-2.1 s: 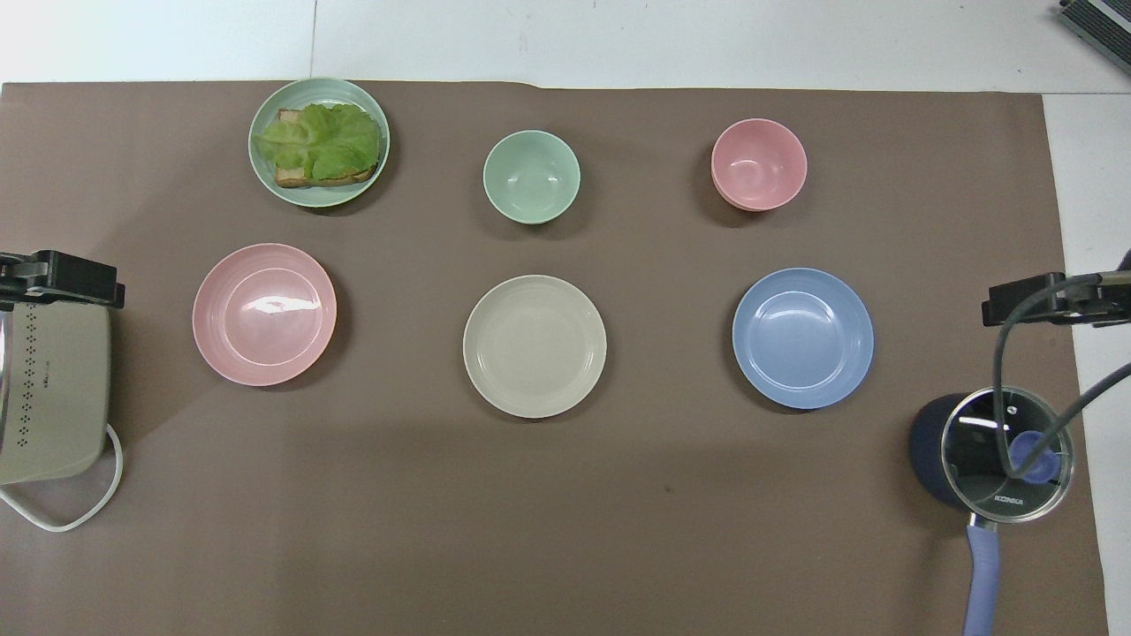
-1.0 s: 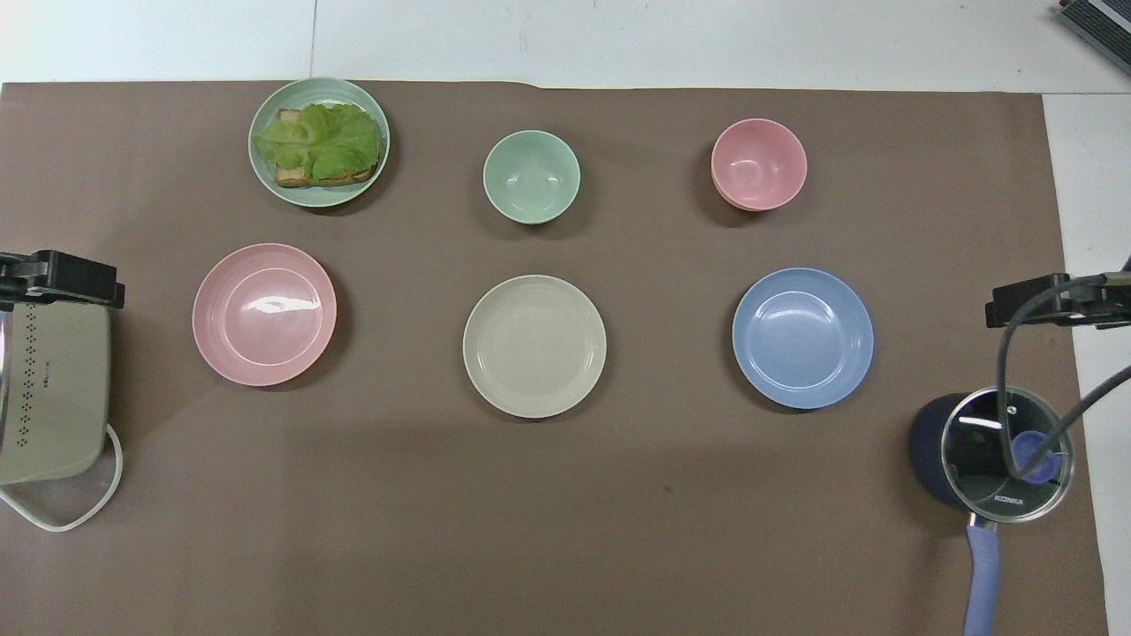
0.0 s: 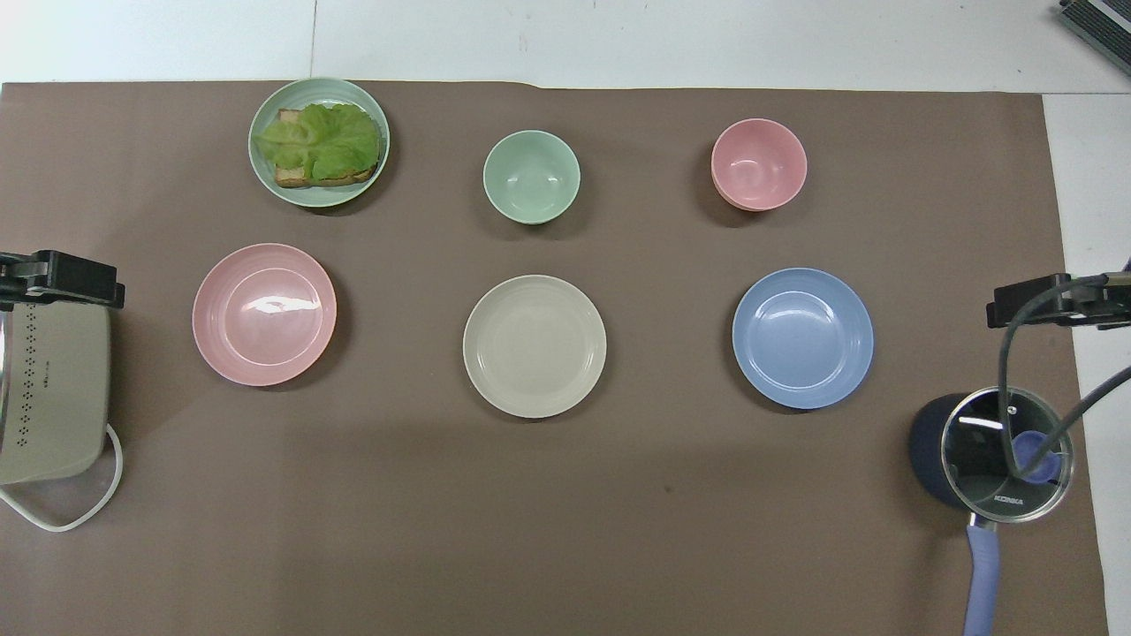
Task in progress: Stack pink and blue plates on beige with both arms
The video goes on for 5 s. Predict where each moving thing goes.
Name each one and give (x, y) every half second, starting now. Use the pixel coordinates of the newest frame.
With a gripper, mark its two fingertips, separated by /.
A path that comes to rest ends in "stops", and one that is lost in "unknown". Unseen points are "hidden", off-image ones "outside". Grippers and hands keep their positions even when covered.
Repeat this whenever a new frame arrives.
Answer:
pink plate: (265, 314) (265, 314) (265, 314) (265, 314) (265, 314) (265, 314) (266, 315) (269, 319) (294, 335) (392, 347) (498, 343)
robot's left gripper: (111, 295)/(7, 299) (111, 295)/(7, 299) (112, 295)/(7, 299) (117, 298)/(13, 301) (164, 290)/(81, 298) (208, 308)/(141, 319) (225, 330)/(173, 347) (201, 338)/(197, 340) (179, 344)/(175, 345) (306, 366)/(303, 366) (432, 353)/(428, 354)

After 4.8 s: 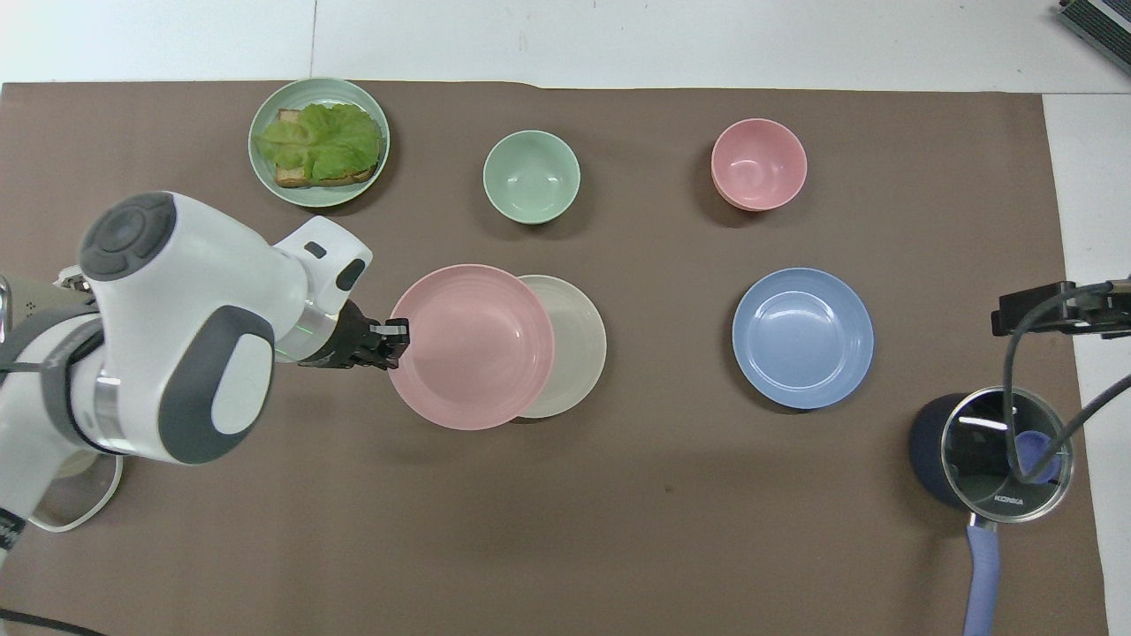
pink plate: (470, 346) (525, 342) stops
blue plate: (802, 337) (802, 337) (802, 337) (802, 337) (802, 337) (802, 337) (802, 337) (802, 337) (802, 337) (798, 336) (778, 323)
robot's left gripper: (392, 357)/(389, 358) (455, 353)/(452, 354) (476, 351)/(448, 358) (405, 329)/(338, 349) (193, 304)/(105, 311) (141, 301)/(44, 298) stops
robot's right gripper: (1104, 326)/(1002, 323) (1106, 326)/(1003, 323) (1107, 326)/(1004, 323) (1121, 328)/(1018, 323) (1077, 316)/(985, 309) (986, 330)/(914, 327) (947, 326)/(881, 324) (911, 322)/(851, 321) (892, 324)/(840, 324) (863, 327)/(848, 327) (858, 321)/(856, 321)

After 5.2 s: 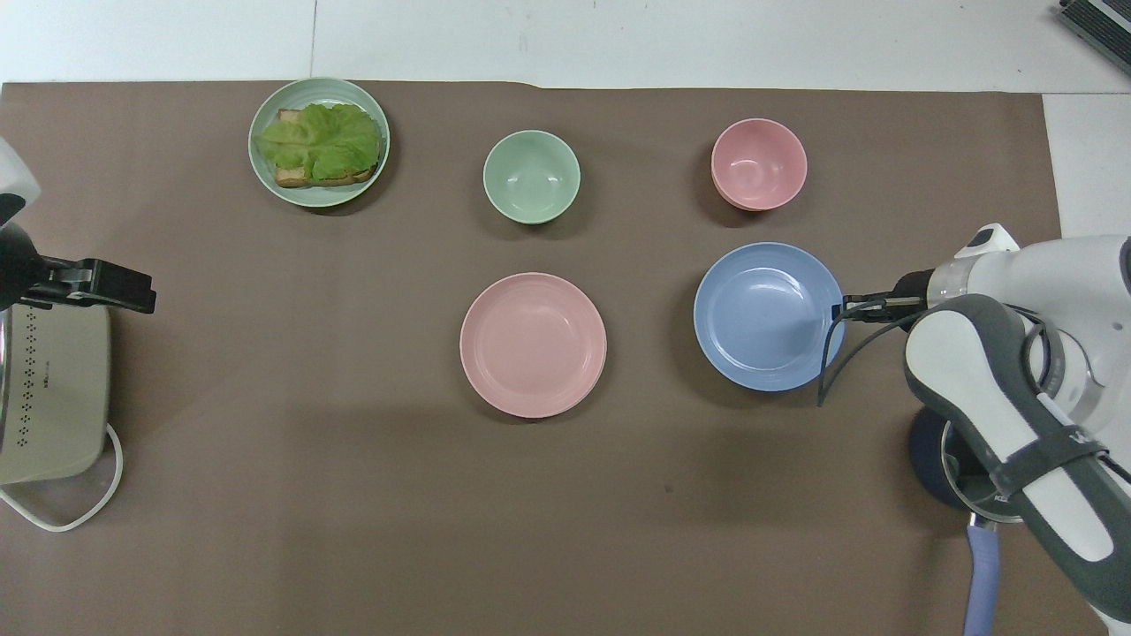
blue plate: (769, 316) (699, 313) (579, 326) (527, 341) (528, 346) stops
robot's right gripper: (841, 313)/(839, 313) (771, 304)/(769, 305) (658, 326)/(656, 326) (603, 344)/(600, 343) (603, 346)/(601, 346) (610, 346)/(600, 346) (703, 305)/(646, 300) (913, 297)/(839, 283) (1086, 298)/(992, 284) (1095, 325)/(991, 315) (1062, 326)/(960, 319)

